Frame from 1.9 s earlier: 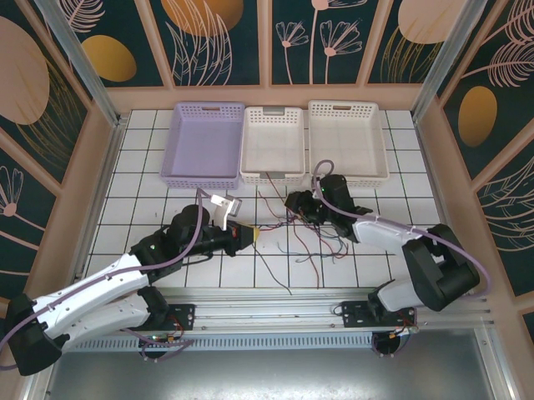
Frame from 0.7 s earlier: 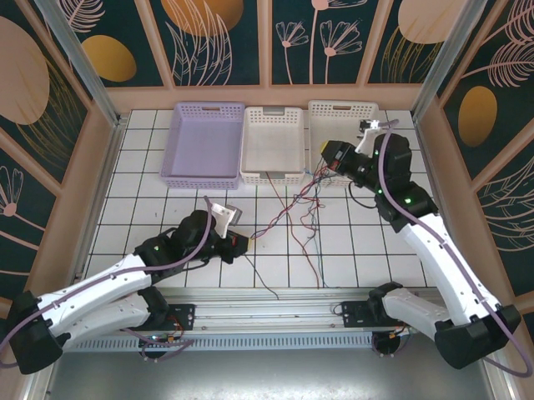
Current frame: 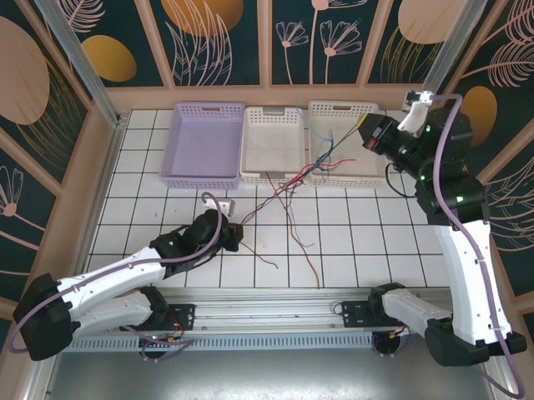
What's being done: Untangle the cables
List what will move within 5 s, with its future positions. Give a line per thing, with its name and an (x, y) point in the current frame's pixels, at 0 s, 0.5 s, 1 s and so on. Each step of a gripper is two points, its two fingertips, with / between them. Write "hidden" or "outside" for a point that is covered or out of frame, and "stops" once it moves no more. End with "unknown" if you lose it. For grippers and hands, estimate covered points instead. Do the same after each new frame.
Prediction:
black cable: (313, 164) (342, 150) hidden (350, 150) (342, 131) (309, 126) (292, 139) (282, 152) (272, 155) stops
black cable: (257, 230) (248, 231) (244, 232) (240, 224) stops
black cable: (294, 200) (297, 215) (289, 208) stops
blue cable: (300, 202) (301, 227) (299, 238) stops
blue cable: (295, 171) (285, 185) (282, 207) stops
red cable: (292, 185) (265, 201) (257, 198) (255, 193) (255, 194) stops
red cable: (297, 185) (288, 217) (297, 211) (303, 213) stops
robot's left gripper: (239, 227)/(240, 227) (221, 237)/(222, 237) (215, 238)/(215, 238) (215, 222)/(215, 221) (214, 228)/(214, 227) (215, 232)/(216, 232) (216, 231)/(217, 231) (217, 231)/(217, 231) (216, 231)/(217, 230) (217, 230)/(217, 230) (216, 225)/(217, 225)
robot's right gripper: (362, 118)/(362, 118) (400, 98)/(400, 98) (430, 84)/(430, 84) (379, 90)/(380, 90) (346, 80)/(346, 80) (319, 63)/(319, 63) (280, 103)/(281, 103) (272, 126)/(272, 126) (260, 131)/(274, 134) (295, 153)/(312, 155) (300, 233)/(314, 235)

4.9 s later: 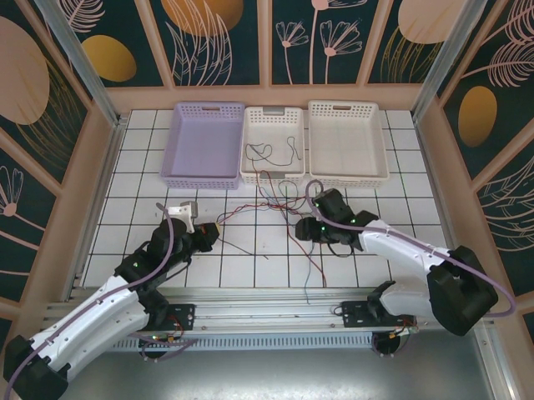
black cable: (241, 227) (241, 227) (241, 227) (241, 227) (239, 224) (237, 221) (230, 215) (222, 210) (214, 204) (218, 198) (223, 192)
black cable: (291, 207) (291, 207) (291, 207) (291, 205) (287, 197) (284, 189) (274, 201) (262, 218) (250, 235) stops
blue cable: (300, 238) (300, 238) (300, 238) (300, 233) (300, 208) (300, 184) (307, 179) (316, 178) (325, 177) (332, 164) (339, 151)
blue cable: (282, 205) (282, 205) (282, 205) (281, 204) (275, 200) (269, 197) (262, 199) (255, 203) (249, 207) stops
red cable: (252, 196) (252, 196) (252, 196) (253, 195) (256, 191) (259, 187) (252, 189) (243, 193) (234, 196) (238, 192) (243, 188)
red cable: (295, 230) (295, 230) (295, 230) (294, 230) (294, 230) (294, 230) (291, 229) (287, 228) stops
red cable: (304, 214) (304, 214) (304, 214) (303, 212) (299, 201) (295, 190) (277, 202) (256, 220) (235, 238) stops
robot's left gripper: (216, 225)/(217, 225) (216, 227)/(216, 226) (216, 226)/(216, 226) (215, 227)/(215, 226) (215, 228)/(215, 228) (211, 227)/(211, 227) (198, 223)/(199, 222) (191, 212)/(191, 212) (187, 204)/(187, 204) (186, 205)/(187, 205) (194, 187)/(194, 187)
robot's right gripper: (299, 231)/(314, 232) (303, 238)/(314, 239) (313, 238)/(324, 238) (316, 239)/(316, 239) (309, 214)/(310, 214) (308, 156)/(309, 156) (349, 133)/(349, 133) (372, 143)/(372, 143) (347, 146)/(347, 146) (358, 120)/(359, 120) (372, 111)/(372, 111)

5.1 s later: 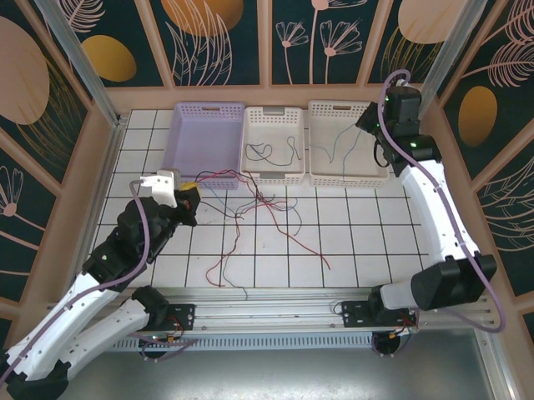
black cable: (224, 191) (227, 191) (231, 192) (234, 193) (235, 195) (236, 196) (239, 199) (242, 202) (244, 204) (248, 206) (251, 205)
blue cable: (340, 148) (345, 154) (349, 159) (344, 152) (343, 148) (339, 147) stops
blue cable: (249, 205) (254, 204) (258, 203) (262, 203) (265, 204) (268, 205) (271, 207) (275, 208) (278, 208) (281, 208) (286, 205)
red cable: (244, 187) (248, 187) (252, 188) (254, 190) (255, 193) (257, 193) (259, 195) (263, 197) (266, 200) (269, 200) (274, 199)
red cable: (236, 235) (237, 232) (238, 228) (239, 229) (239, 230) (240, 230) (242, 232) (243, 232) (244, 234) (245, 233) (249, 233)
robot's left gripper: (195, 184)/(196, 184) (203, 179)/(204, 180) (204, 185)/(205, 185) (209, 187)/(209, 187) (211, 188)/(212, 188) (214, 189)/(214, 189) (217, 190)/(217, 191) (221, 193)/(222, 193) (226, 196)/(226, 197) (227, 197)/(232, 201) (224, 199)/(237, 208)
robot's right gripper: (372, 112)/(372, 112) (374, 126)/(375, 127) (365, 137)/(365, 137) (358, 128)/(358, 128) (347, 125)/(362, 132) (327, 127)/(347, 134) (261, 200)/(275, 195) (235, 207)/(249, 199) (235, 199)/(236, 198) (240, 198)/(241, 198) (250, 190)/(251, 190)

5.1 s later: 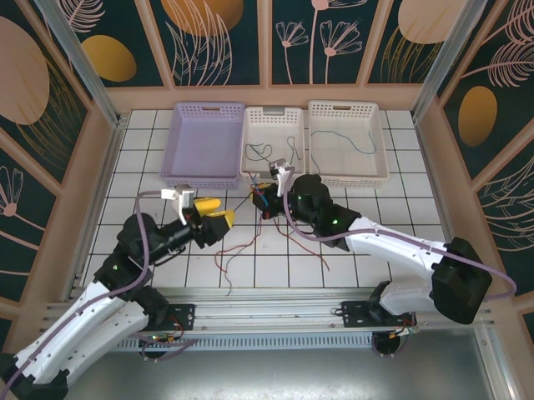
black cable: (252, 204) (252, 204) (252, 206) (251, 208) (250, 210) (242, 204) (232, 196) (232, 189) (239, 202) stops
black cable: (257, 236) (258, 236) (258, 237) (258, 237) (258, 238) (272, 237) (289, 236) (316, 229) (304, 241) (299, 240) (300, 243)
blue cable: (287, 204) (291, 203) (291, 203) (290, 204) (289, 205) (303, 196) (321, 185) (349, 175) (321, 188) (300, 202) (283, 219)
red cable: (275, 199) (277, 198) (277, 199) (275, 200) (274, 201) (255, 199) (232, 196) (227, 191) (237, 200) (245, 200) (249, 200)
red cable: (250, 233) (252, 232) (251, 233) (250, 234) (250, 235) (273, 233) (303, 231) (330, 234) (321, 238) stops
robot's left gripper: (221, 201)/(233, 211) (232, 221)/(241, 228) (228, 213)/(238, 222) (228, 211)/(242, 220) (236, 215)/(239, 217) (217, 194)/(217, 194) (192, 181)/(192, 181) (180, 184)/(180, 184) (200, 190)/(200, 190) (214, 192)/(214, 192) (218, 192)/(218, 192)
robot's right gripper: (251, 190)/(252, 190) (252, 190)/(252, 189) (251, 193)/(252, 193) (252, 197)/(252, 197) (250, 202)/(250, 202) (270, 202)/(270, 202) (334, 186)/(334, 186) (379, 175)/(379, 176) (341, 184)/(342, 184) (287, 195)/(300, 193) (251, 204)/(263, 197)

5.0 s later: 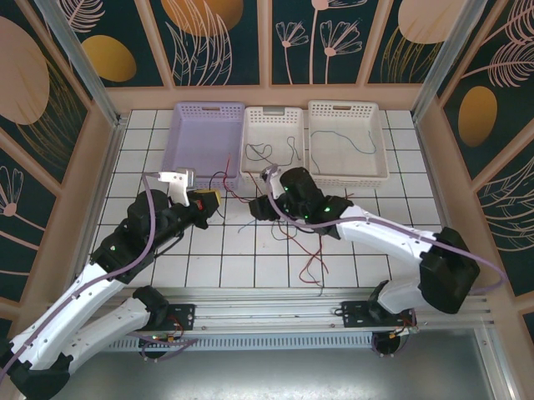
black cable: (240, 202) (240, 202) (240, 201) (240, 200) (237, 196) (232, 191) (228, 194) (224, 196) (222, 199) (230, 202) (231, 203)
red cable: (249, 200) (248, 199) (249, 198) (250, 197) (255, 193) (260, 188) (285, 171) (309, 155) (314, 136) (244, 109) (210, 107)
robot's left gripper: (218, 192)/(218, 192) (217, 191)/(217, 191) (217, 191)/(217, 191) (219, 192)/(219, 192) (216, 192)/(216, 192) (203, 192)/(203, 192) (191, 193)/(191, 193) (180, 193)/(180, 193) (188, 196)/(188, 196) (194, 198)/(194, 198) (198, 199)/(198, 199)
robot's right gripper: (251, 203)/(264, 197) (246, 216)/(256, 209) (244, 219)/(254, 212) (246, 210)/(257, 204) (251, 209)/(251, 209) (284, 206)/(284, 206) (330, 185)/(330, 185) (358, 176)/(358, 176) (318, 153)/(318, 153) (252, 120)/(252, 120) (218, 119)/(219, 119)

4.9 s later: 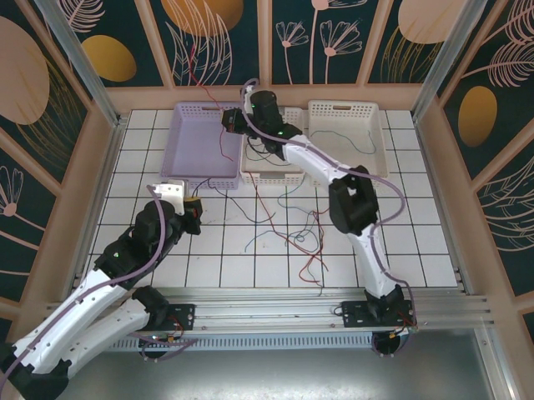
black cable: (231, 202) (232, 203) (232, 203) (232, 203) (227, 196) (206, 162) (230, 132) (269, 125) (289, 128) (285, 141) (285, 147)
red cable: (210, 103) (208, 123) (208, 133) (205, 140) stops
robot's left gripper: (198, 199)/(198, 199) (199, 200)/(199, 200) (201, 201)/(201, 201) (201, 201)/(201, 201) (193, 198)/(193, 198) (178, 162)/(178, 162) (214, 93)/(214, 93) (263, 69)/(263, 69) (271, 93)/(271, 93) (275, 111)/(275, 111) (277, 139)/(277, 139)
robot's right gripper: (223, 117)/(223, 117) (218, 134)/(218, 134) (222, 144)/(222, 145) (216, 142)/(224, 144) (216, 96)/(231, 98) (272, 132)/(294, 132) (309, 167)/(331, 166) (334, 183)/(358, 181) (342, 194)/(368, 190) (350, 202)/(377, 198) (350, 204)/(377, 201)

